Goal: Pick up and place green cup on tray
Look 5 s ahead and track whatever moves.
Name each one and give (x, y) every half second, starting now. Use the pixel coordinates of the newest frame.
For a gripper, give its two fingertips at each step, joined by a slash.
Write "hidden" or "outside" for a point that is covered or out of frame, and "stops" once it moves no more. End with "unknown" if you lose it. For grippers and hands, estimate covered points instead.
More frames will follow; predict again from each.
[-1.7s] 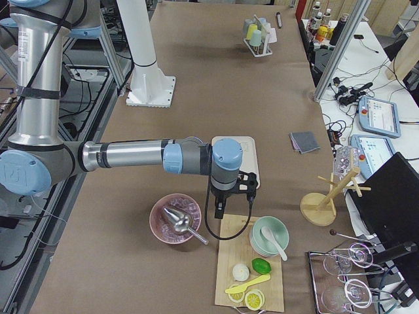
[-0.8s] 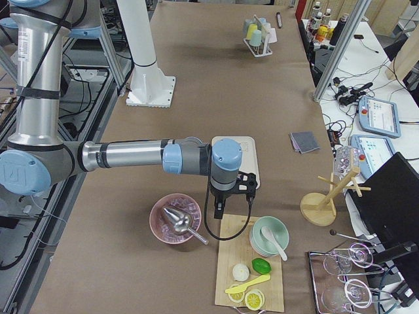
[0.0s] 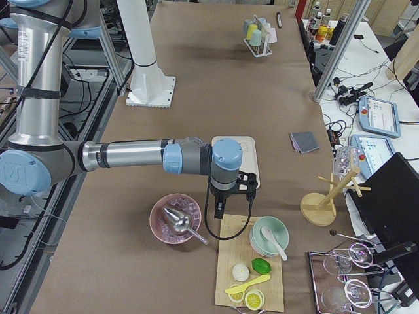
cream rectangular tray: (234, 162) (234, 162) (234, 162) (234, 162) (234, 162) (234, 162) (234, 162) (234, 162) (237, 158) (240, 154) (240, 134)
robot's left gripper: outside outside outside outside outside/(251, 1) outside/(253, 11) (266, 5)/(255, 15) (263, 16)/(252, 22) (258, 28)/(247, 29) (256, 33)/(246, 29) (258, 35)/(249, 30)
robot's right gripper: (221, 192)/(219, 214) (221, 193)/(219, 215) (222, 195)/(219, 217) (232, 183)/(230, 204) (243, 178)/(242, 197) (246, 181)/(243, 199) (241, 181)/(238, 197) (240, 185)/(237, 198) (238, 188)/(237, 191) (237, 182)/(237, 183) (241, 160)/(241, 160)

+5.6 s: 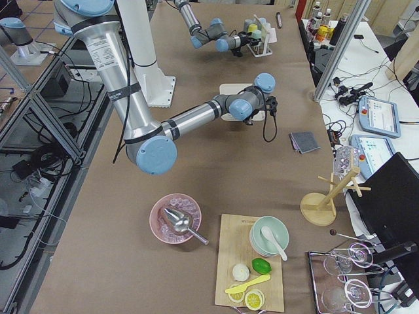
cream rectangular tray: (241, 101) (236, 96) (231, 91) (227, 90) stops
light green cup: (256, 37) (256, 37) (256, 37) (256, 37) (256, 37) (256, 37) (256, 36) (258, 35) (258, 32) (259, 29) (260, 22)
robot's left gripper: (260, 40)/(252, 34) (260, 43)/(252, 37) (261, 43)/(252, 37) (261, 44)/(252, 38) (260, 44)/(252, 38) (260, 44)/(254, 39) (260, 43)/(254, 39) (261, 43)/(255, 38) (261, 41)/(256, 36) (262, 37)/(256, 33) (263, 30)/(257, 26)
robot's right gripper: (245, 121)/(245, 122) (236, 108)/(237, 109) (234, 108)/(234, 109) (230, 106)/(230, 107) (227, 108)/(227, 108) (227, 108)/(227, 109) (226, 108)/(226, 109) (227, 105)/(226, 111) (235, 104)/(233, 118) (246, 116)/(244, 131) (256, 139)/(256, 155)

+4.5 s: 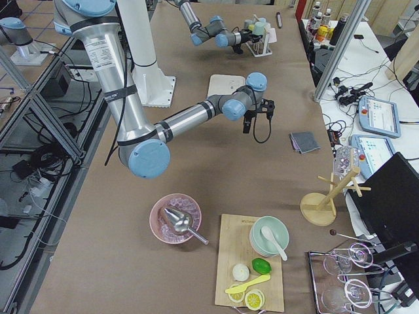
light green cup: (259, 29) (260, 22) (261, 16) (265, 18) (261, 28) (256, 40) (250, 53) (242, 66) (236, 75) (234, 79) (232, 83)
robot's left gripper: (262, 37)/(256, 33) (263, 30)/(258, 26) (265, 24)/(260, 21) (269, 25)/(263, 24) (269, 30)/(264, 32) (264, 39)/(257, 45) (257, 53)/(249, 61) (246, 70)/(237, 75) (241, 78)/(231, 82) (239, 83)/(229, 86) (238, 86)/(229, 89)
robot's right gripper: (246, 117)/(244, 131) (256, 139)/(256, 155) (253, 168)/(251, 186) (240, 194)/(240, 216) (225, 208)/(224, 232) (222, 210)/(222, 235) (222, 206)/(222, 231) (222, 205)/(222, 229) (220, 205)/(220, 230) (219, 201)/(219, 226) (218, 202)/(217, 227)

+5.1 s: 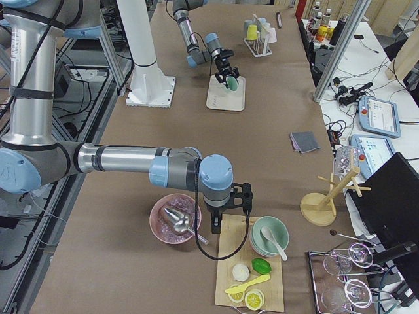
robot's left gripper: (238, 86)/(229, 89) (236, 88)/(227, 91) (236, 88)/(226, 91) (236, 84)/(224, 89) (236, 83)/(223, 87) (234, 77)/(222, 81) (240, 71)/(228, 77) (256, 60)/(246, 69) (270, 36)/(261, 48) (283, 7)/(274, 20) outside/(269, 2)
robot's right gripper: (218, 202)/(217, 227) (217, 202)/(217, 227) (217, 204)/(216, 229) (214, 208)/(213, 233) stops

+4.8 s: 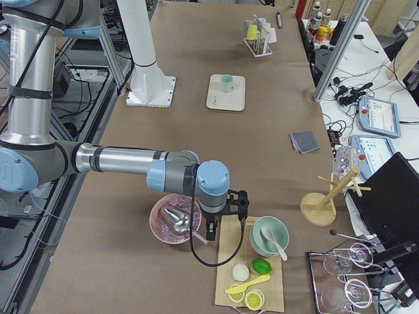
robot's left gripper: outside/(274, 8) outside outside outside/(227, 2) stops

